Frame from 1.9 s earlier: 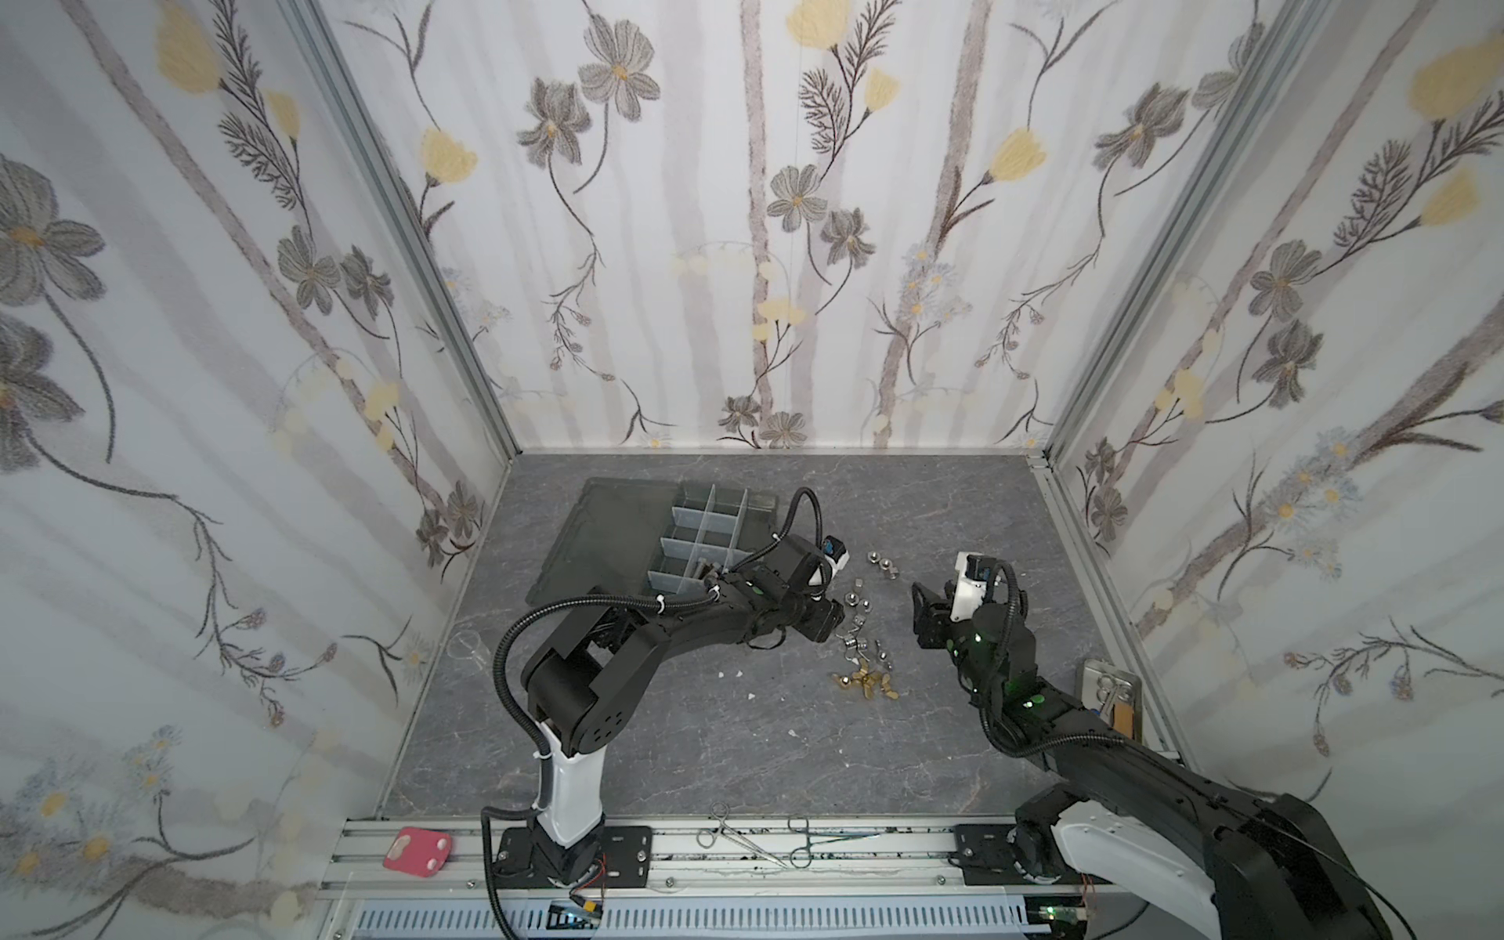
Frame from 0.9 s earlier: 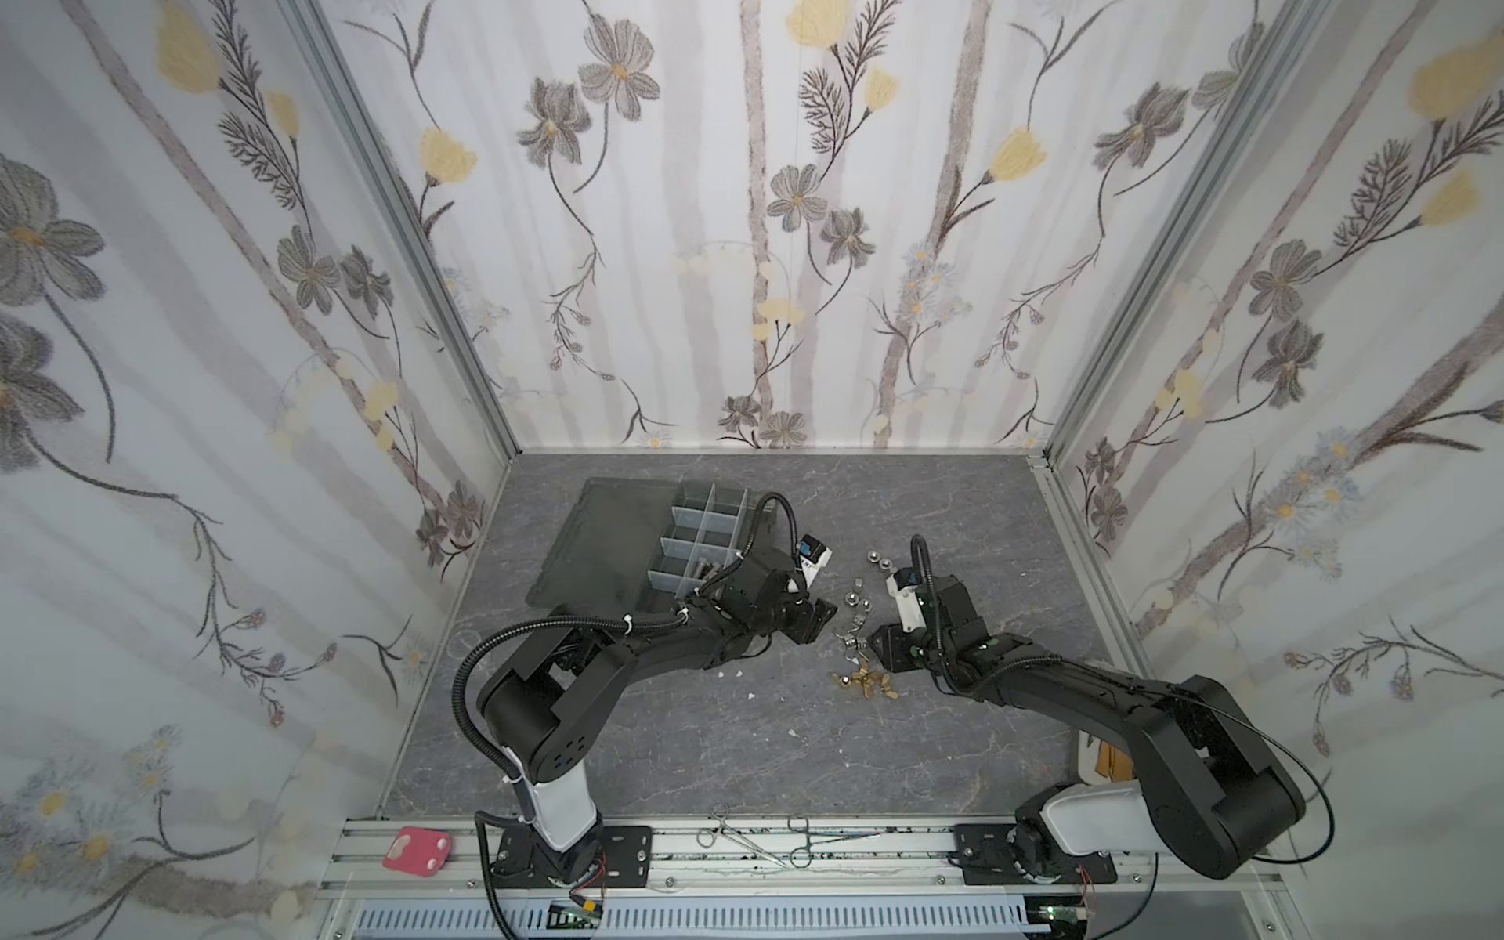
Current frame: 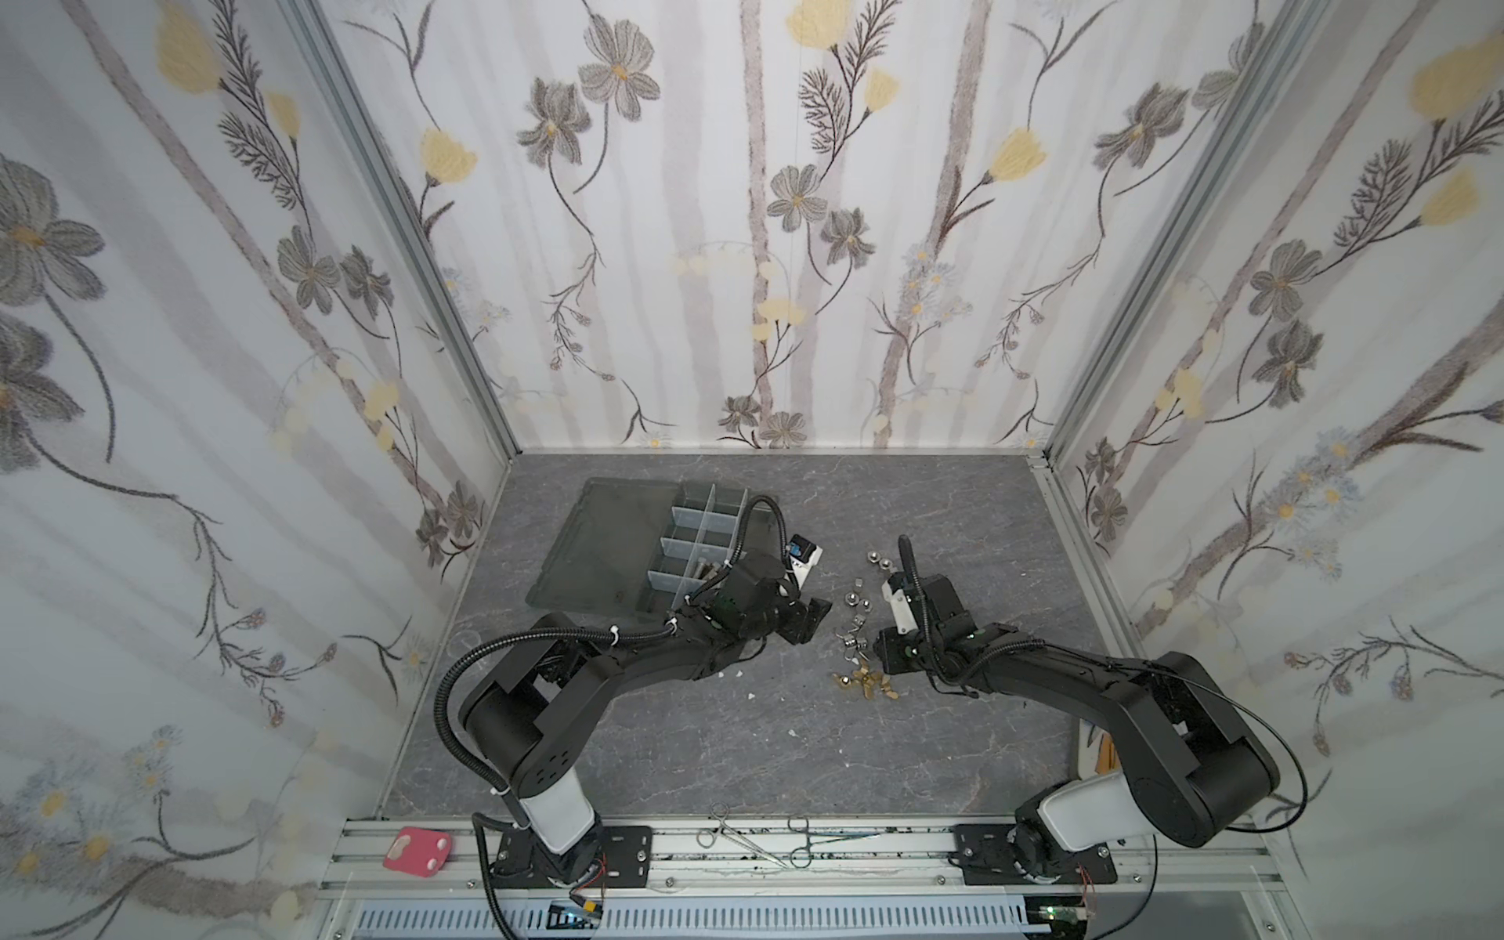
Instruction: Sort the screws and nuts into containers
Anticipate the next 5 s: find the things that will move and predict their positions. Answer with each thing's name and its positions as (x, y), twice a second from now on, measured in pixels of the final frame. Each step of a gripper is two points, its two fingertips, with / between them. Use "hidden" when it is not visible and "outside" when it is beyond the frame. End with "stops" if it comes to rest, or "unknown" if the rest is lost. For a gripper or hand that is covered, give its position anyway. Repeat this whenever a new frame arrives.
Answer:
robot's left gripper: (797, 585)/(828, 605) (727, 542)/(762, 549) (677, 536)/(716, 537) (639, 539)/(678, 534) (614, 547)/(651, 537) (571, 567)/(606, 547) (599, 560)/(637, 546) (658, 549)/(705, 553) (737, 568)/(781, 595) stops
robot's right gripper: (876, 648)/(884, 647) (837, 566)/(845, 565) (768, 540)/(775, 539) (713, 497)/(718, 495) (692, 504)/(698, 502) (650, 582)/(655, 578) (648, 588)/(661, 575) (775, 545)/(789, 539) (854, 608)/(873, 606) (857, 651)/(876, 648) (852, 638)/(860, 637)

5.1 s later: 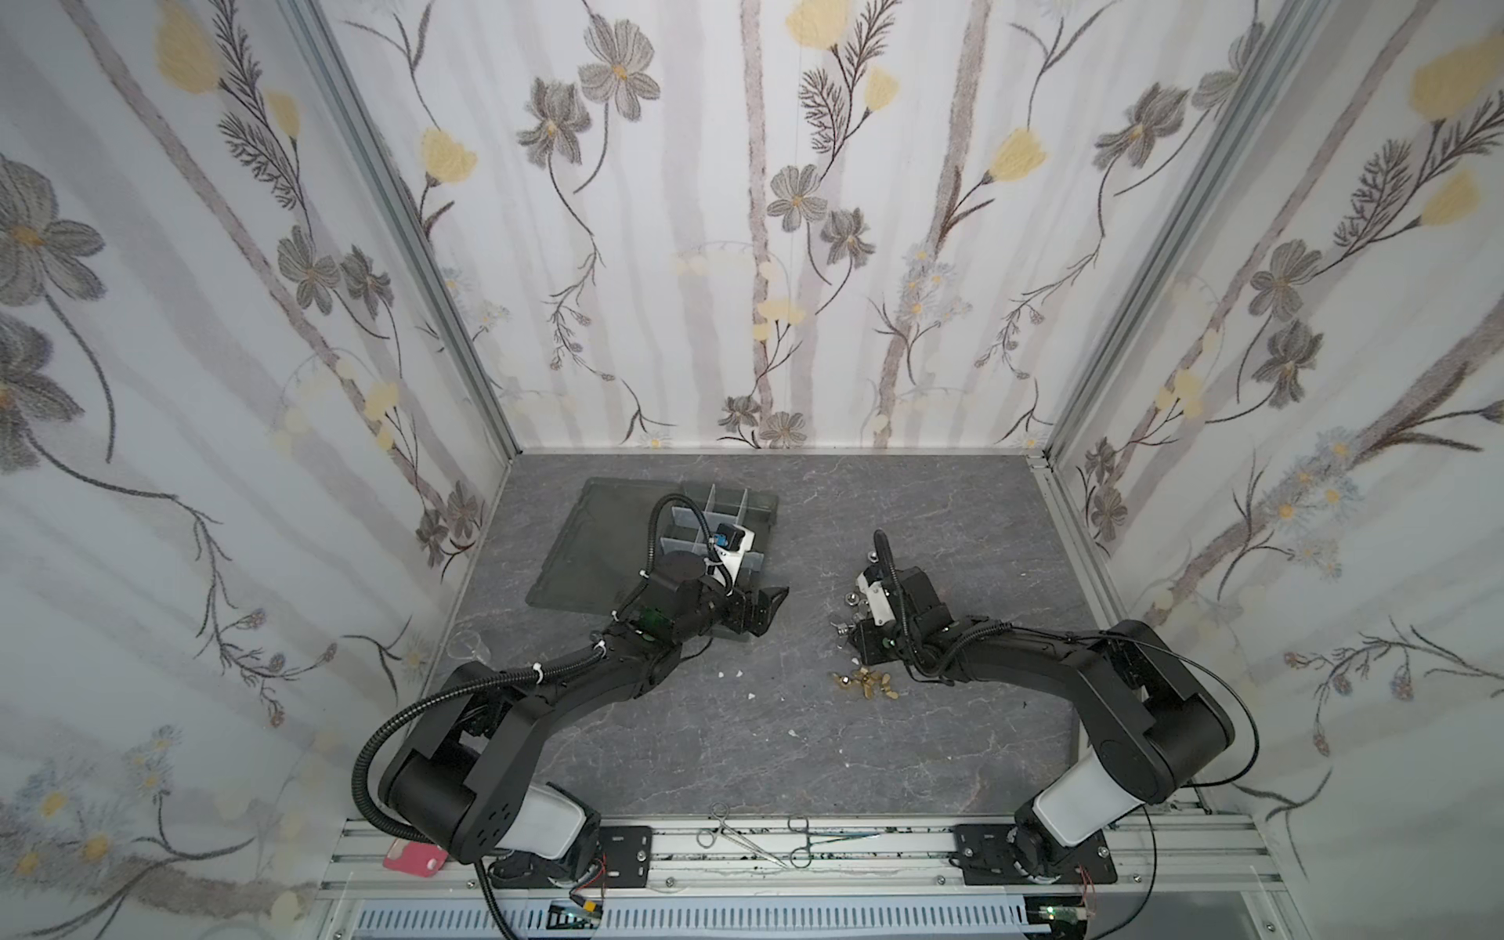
robot's left gripper: (740, 564)/(786, 590) (669, 545)/(723, 554) (564, 579)/(617, 554) (568, 595)/(619, 569) (649, 549)/(702, 549) (731, 561)/(778, 584) (735, 566)/(781, 589) (731, 563)/(779, 586) (689, 549)/(742, 563) (567, 582)/(619, 554) (584, 585)/(635, 561)
robot's right gripper: (852, 637)/(861, 636) (805, 564)/(813, 562) (670, 573)/(675, 569) (634, 584)/(648, 574) (737, 550)/(751, 542) (835, 611)/(857, 606) (836, 636)/(857, 630) (825, 630)/(835, 627) (807, 587)/(813, 584) (678, 561)/(683, 557) (651, 586)/(656, 582)

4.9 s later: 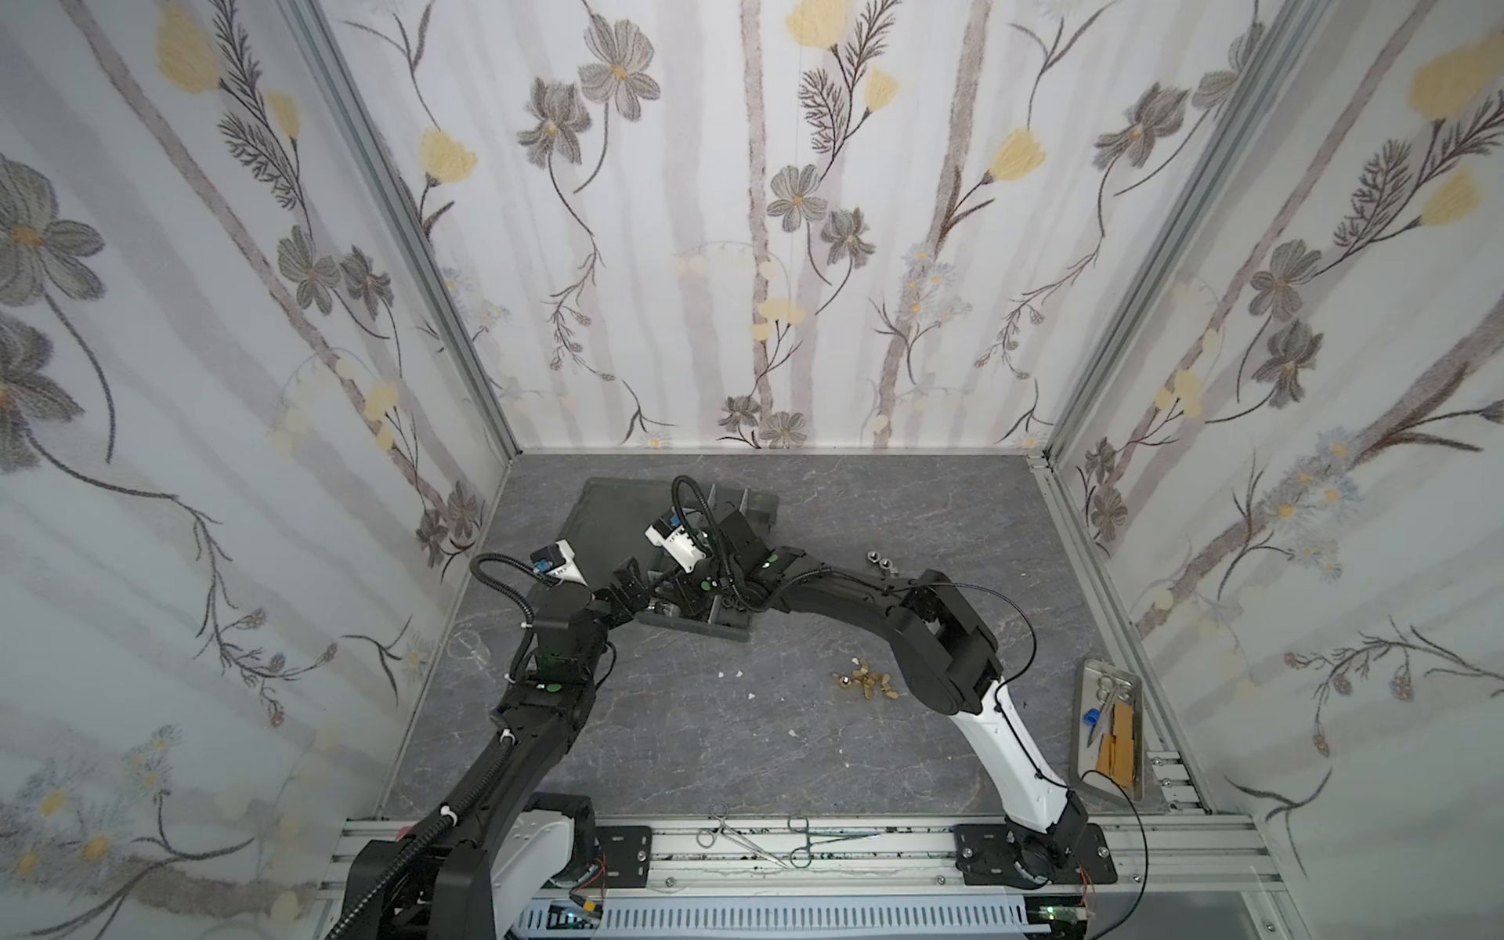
robot's left gripper: (580, 586)/(632, 562) (593, 568)/(646, 549) (700, 546)/(754, 563) (722, 545)/(773, 567) (721, 548)/(773, 568) (681, 544)/(736, 554) (582, 570)/(636, 551) (577, 579)/(631, 558) (645, 535)/(704, 533) (837, 546)/(864, 557) (853, 574)/(876, 582)
robot's right gripper: (653, 586)/(657, 582) (652, 583)/(668, 569) (803, 564)/(821, 558) (837, 610)/(856, 605) (828, 612)/(841, 607) (803, 592)/(809, 590) (677, 592)/(682, 588) (642, 599)/(659, 586) (735, 527)/(758, 516) (903, 571)/(937, 575) (925, 613)/(964, 616)

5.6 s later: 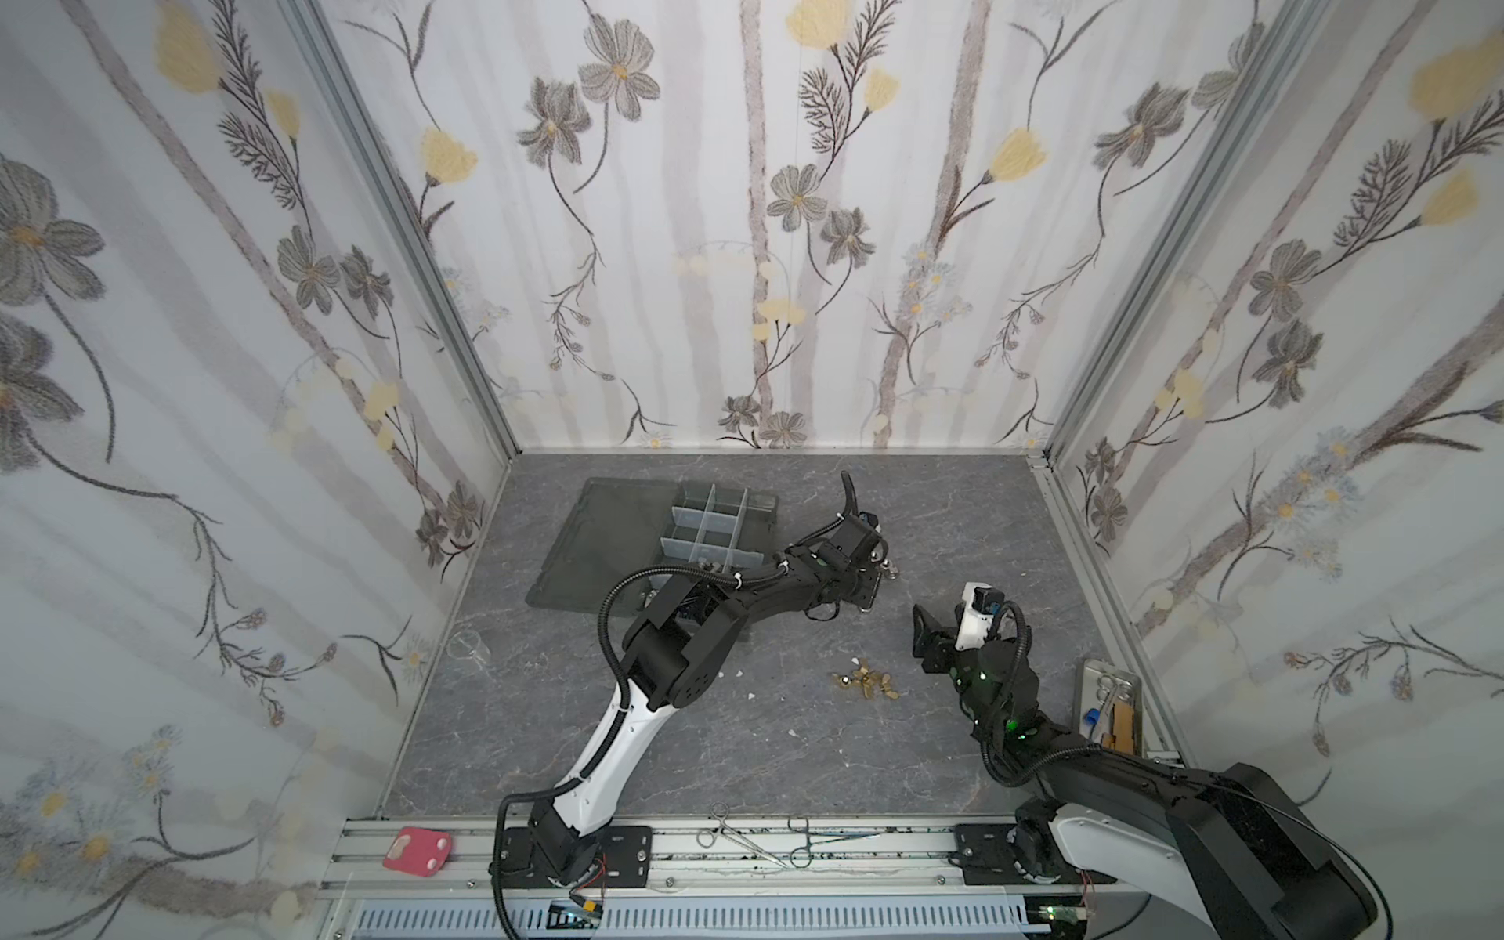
robot's left gripper: (856, 580)/(875, 587) (858, 582)/(866, 585) (854, 561)/(859, 563) (775, 530)/(780, 531) (752, 536)/(768, 538) (813, 539)/(838, 547) (836, 585)/(862, 597) (833, 585)/(855, 596) (832, 588)/(848, 596) (826, 579)/(836, 583) (761, 520)/(772, 522)

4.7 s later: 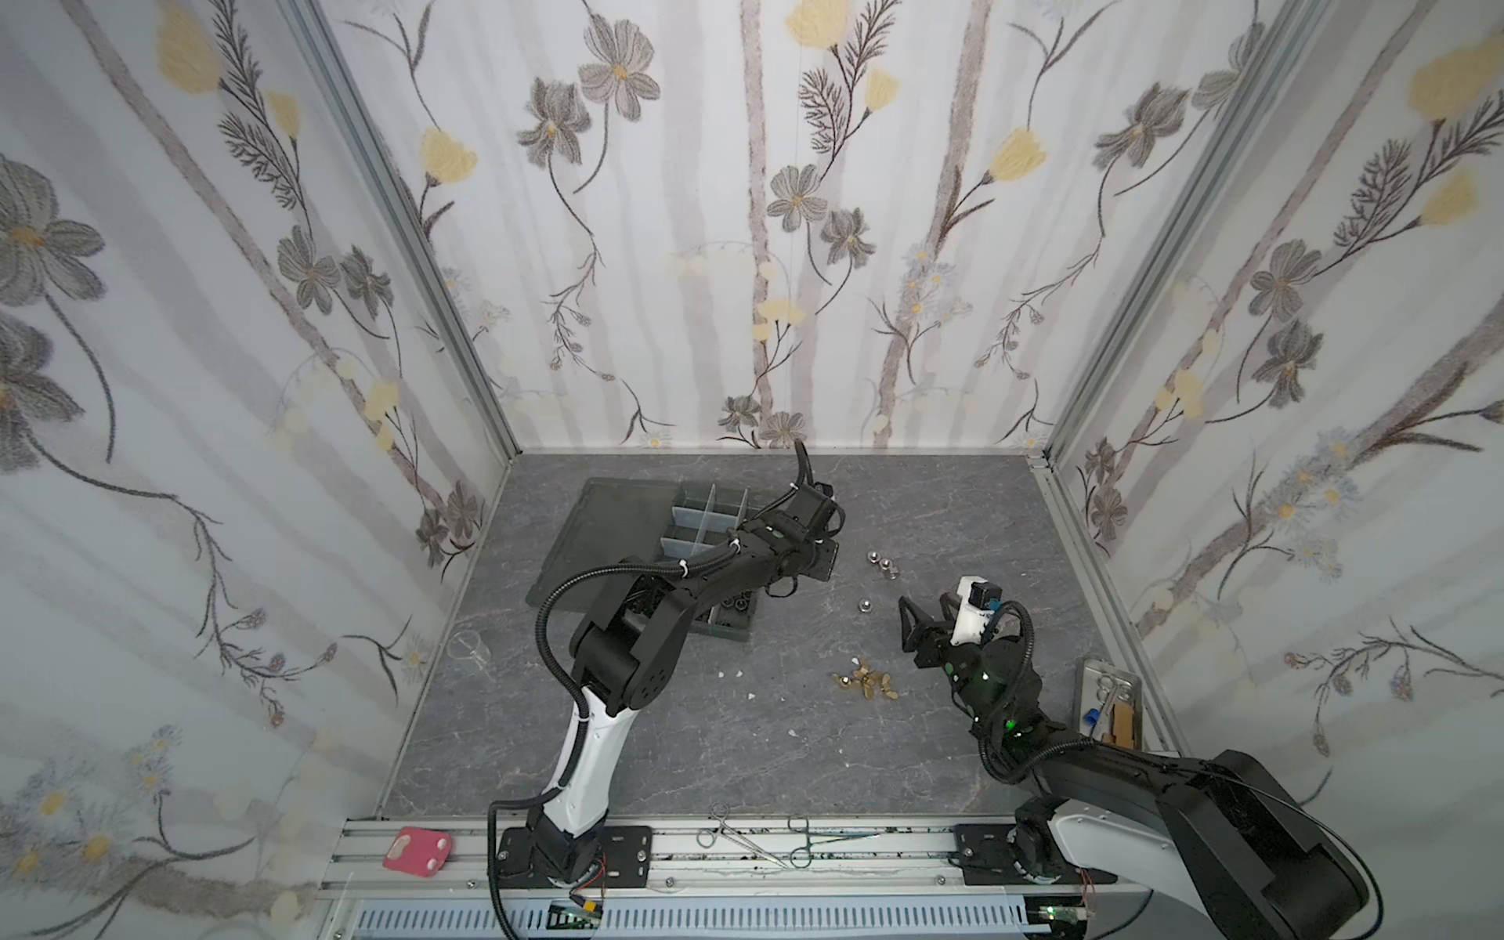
robot's left gripper: (813, 553)/(823, 557) (752, 525)/(768, 527) (807, 522)/(839, 534) (845, 570)/(882, 601) (847, 591)/(879, 620) (855, 599)/(871, 613) (844, 575)/(856, 583) (748, 515)/(763, 517) (805, 547)/(839, 564) (838, 589)/(869, 612) (852, 591)/(860, 597)
robot's right gripper: (901, 599)/(940, 598) (900, 599)/(938, 598) (906, 602)/(944, 600) (922, 606)/(972, 611) (920, 607)/(972, 613) (913, 608)/(964, 614) (905, 601)/(956, 605) (882, 553)/(909, 557) (896, 577)/(930, 580) (909, 577)/(948, 583) (905, 576)/(946, 582)

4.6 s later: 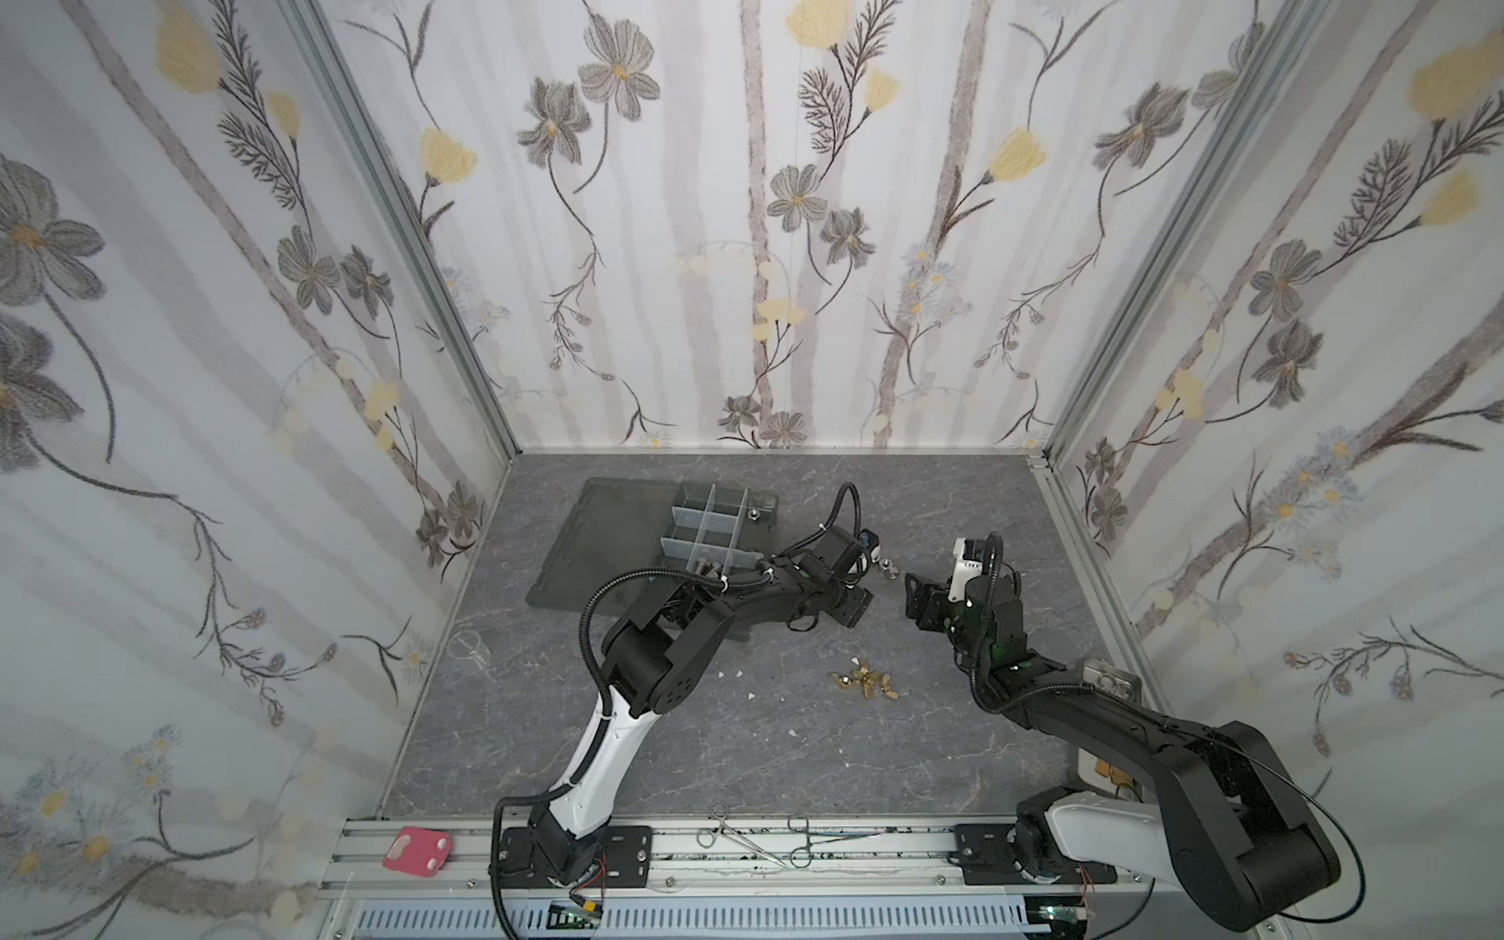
robot's left gripper: (839, 587)/(867, 608) (850, 592)/(858, 598) (771, 508)/(781, 511) (741, 531)/(767, 535) (755, 512)/(785, 516) (742, 511)/(775, 515) (743, 516)/(775, 520) (743, 516)/(775, 521) (743, 516)/(776, 520) (739, 512)/(774, 517) (692, 518)/(728, 517)
robot's right gripper: (908, 576)/(947, 581) (903, 573)/(944, 579) (885, 553)/(916, 558) (882, 568)/(907, 571) (883, 565)/(898, 566) (888, 569)/(898, 570) (883, 574)/(900, 575) (887, 572)/(895, 572) (884, 579)/(900, 579) (886, 570)/(891, 570) (785, 518)/(789, 518)

